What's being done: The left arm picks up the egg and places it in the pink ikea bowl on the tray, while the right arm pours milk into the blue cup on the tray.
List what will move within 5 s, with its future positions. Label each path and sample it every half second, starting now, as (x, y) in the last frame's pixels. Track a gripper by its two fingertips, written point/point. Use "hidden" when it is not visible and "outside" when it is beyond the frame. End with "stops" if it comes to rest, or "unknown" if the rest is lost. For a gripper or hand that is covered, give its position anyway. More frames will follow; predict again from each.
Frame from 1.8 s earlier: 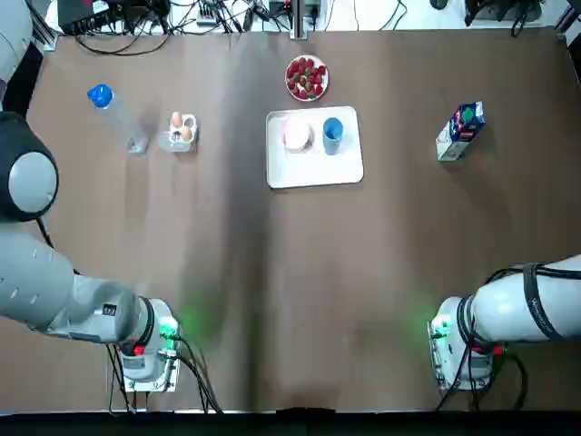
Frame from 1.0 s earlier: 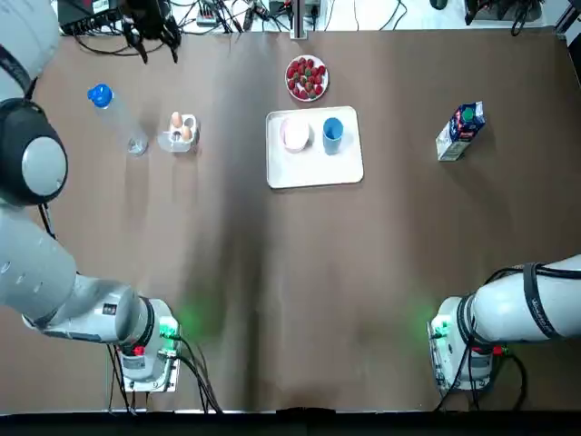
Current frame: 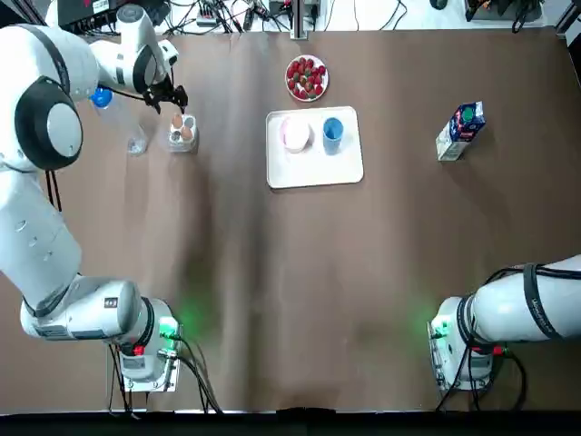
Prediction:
brown egg: (177, 119) (177, 119) (177, 119) (177, 119) (176, 118) (173, 112) (171, 106) (171, 98) (206, 100) (262, 116) (290, 126)
left gripper: (159, 113)/(183, 113) (164, 120)/(187, 119) (168, 123)/(186, 121) (170, 123)/(184, 121) (169, 122)/(183, 120) (167, 116)/(180, 114) (165, 109)/(178, 108) (165, 102)/(178, 100) (199, 104)/(213, 101) (255, 120)/(269, 117) (284, 130)/(297, 125)
right gripper: (468, 22)/(471, 12) (470, 28)/(473, 17) (483, 40)/(487, 28) (501, 59)/(504, 44) (510, 84)/(512, 64) (502, 105)/(501, 82) (495, 127)/(491, 100) (487, 144)/(481, 113) (480, 146)/(475, 114) (475, 147)/(469, 116) (470, 149)/(466, 117)

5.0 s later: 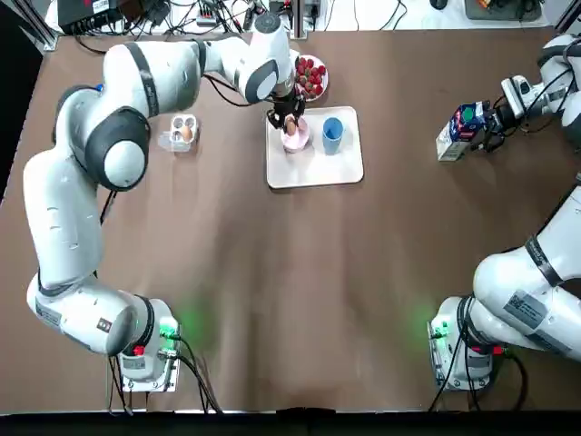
blue and white milk carton: (459, 132) (459, 132) (459, 131) (458, 130) (458, 129) (455, 121) (454, 115) (448, 92) (430, 84) (412, 76) (396, 74)
left gripper: (284, 130)/(297, 125) (286, 129)/(299, 124) (282, 125)/(304, 115) (242, 97)/(269, 93) (178, 72)/(209, 78) (135, 55)/(167, 64) (114, 44)/(148, 48) (112, 34)/(145, 34) (109, 34)/(142, 34) stops
right gripper: (470, 149)/(466, 117) (467, 148)/(461, 121) (464, 147)/(459, 124) (463, 146)/(458, 124) (462, 146)/(456, 124) (458, 138)/(452, 116) (457, 130)/(452, 109) (453, 107)/(447, 88) (436, 98)/(432, 78) (419, 88)/(416, 69) (403, 84)/(402, 66)

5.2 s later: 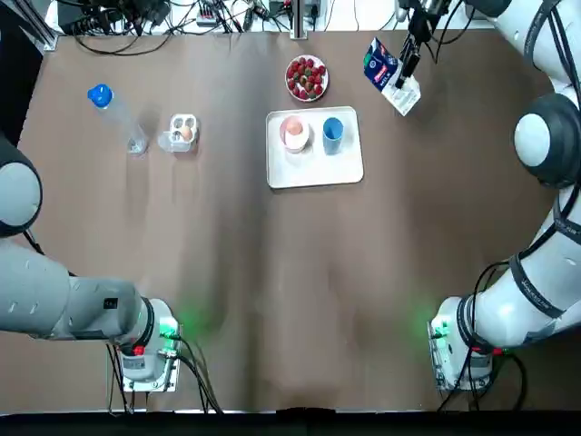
blue and white milk carton: (391, 77) (379, 81) (374, 90) (373, 94) (373, 97) (383, 96) (415, 82) (447, 69) (462, 84) (461, 101) (459, 107)
right gripper: (398, 87)/(398, 69) (385, 92)/(386, 74) (379, 100)/(380, 82) (378, 104)/(379, 85) (377, 107)/(378, 89) (388, 106)/(388, 88) (421, 94)/(419, 75) (454, 82)/(449, 63) (466, 99)/(460, 79) (463, 118)/(459, 97) (460, 124)/(456, 103)

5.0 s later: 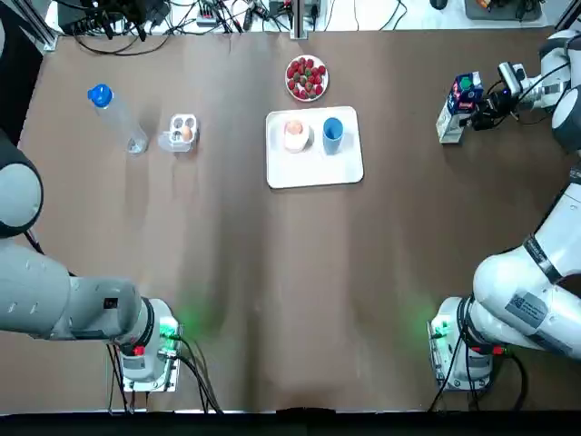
blue and white milk carton: (459, 107) (459, 116) (459, 117) stops
right gripper: (460, 124)/(456, 103) (459, 132)/(456, 110) (459, 133)/(456, 111) (459, 134)/(456, 111) (461, 139)/(457, 108) (463, 140)/(458, 108) (472, 141)/(469, 109) (476, 137)/(473, 106) (479, 121)/(475, 95) (479, 93)/(475, 79) (472, 66)/(474, 55)

